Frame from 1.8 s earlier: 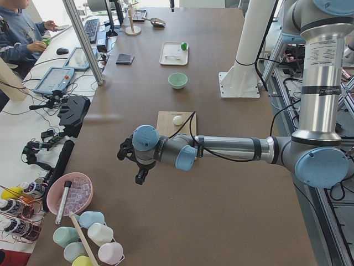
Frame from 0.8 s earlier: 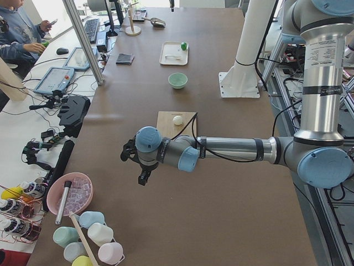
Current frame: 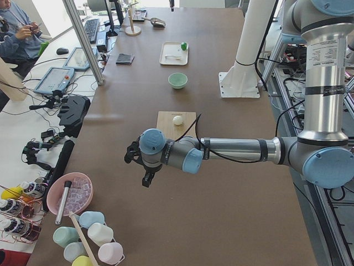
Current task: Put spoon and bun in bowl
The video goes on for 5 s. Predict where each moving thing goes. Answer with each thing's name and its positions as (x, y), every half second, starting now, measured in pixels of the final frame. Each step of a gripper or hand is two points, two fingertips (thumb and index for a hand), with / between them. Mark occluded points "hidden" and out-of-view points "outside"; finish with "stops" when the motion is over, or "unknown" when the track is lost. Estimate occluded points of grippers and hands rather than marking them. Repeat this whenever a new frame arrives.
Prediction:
left gripper: (143, 185)/(148, 187) (143, 183)/(147, 185) (142, 177)/(146, 179) (140, 164)/(144, 166) (139, 151)/(143, 153) (141, 137)/(145, 139) (146, 124)/(149, 125) (148, 118)/(151, 119) (148, 119)/(152, 120) (152, 122)/(155, 123) (156, 124)/(159, 125)
right gripper: (171, 11)/(173, 11) (171, 11)/(173, 11) (170, 13)/(172, 13) (168, 17)/(170, 17) (165, 22)/(167, 22) (165, 31)/(167, 31) (167, 46)/(169, 46) (169, 53)/(170, 53) (171, 57)/(172, 57) (170, 58)/(171, 58) (169, 60)/(170, 60)
hand on the left: (30, 26)/(32, 30) (30, 27)/(32, 30) (29, 28)/(32, 29) (29, 28)/(32, 29) (29, 28)/(32, 29) (28, 29)/(31, 30) (27, 29)/(30, 30) (27, 29)/(30, 30) (27, 29)/(30, 30) (25, 37)/(28, 38) (23, 43)/(25, 44)
hand on the right: (34, 24)/(33, 29) (34, 25)/(33, 30) (34, 26)/(33, 31) (35, 26)/(33, 31) (36, 26)/(34, 31) (36, 26)/(34, 31) (35, 26)/(33, 31) (35, 27)/(34, 32) (36, 27)/(34, 32) (36, 32)/(37, 38) (36, 37)/(40, 42)

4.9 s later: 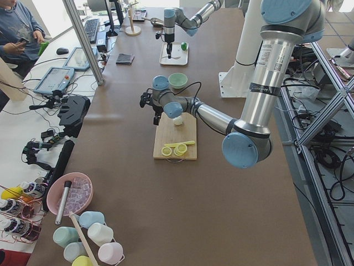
white spoon: (173, 57) (173, 64) (172, 72) (172, 78) stops
white round bun: (178, 120) (178, 120) (178, 120) (178, 120) hidden hidden hidden hidden (181, 79) stops
left gripper: (154, 124)/(158, 125) (161, 123)/(165, 123) (169, 121)/(173, 122) (174, 116)/(179, 116) (175, 98)/(179, 98) (175, 80)/(179, 80) (167, 90)/(170, 90) (154, 111)/(158, 113) (143, 135)/(147, 137) (134, 167)/(138, 169) (137, 175)/(141, 177)
right gripper: (169, 58)/(170, 58) (169, 65)/(171, 65) (170, 71)/(171, 71) (170, 73)/(171, 73) (168, 59)/(170, 59) (167, 45)/(169, 45) (167, 35)/(169, 35) (168, 27)/(170, 27) (169, 19)/(171, 19) (170, 11)/(172, 11) (170, 10)/(172, 10)
hand on the left: (23, 43)/(25, 44) outside outside outside outside (8, 2)/(11, 0) (12, 8)/(15, 7) (18, 16)/(22, 18) (26, 27)/(30, 31) (41, 49)/(43, 51) (42, 49)/(44, 51)
hand on the right: (35, 37)/(39, 43) (38, 37)/(43, 42) (42, 38)/(46, 41) (44, 38)/(48, 40) (43, 40)/(48, 41) (43, 42)/(47, 42) (42, 41)/(46, 42) (41, 39)/(45, 41) (43, 32)/(46, 35) (53, 6)/(54, 8) (47, 22)/(50, 25)

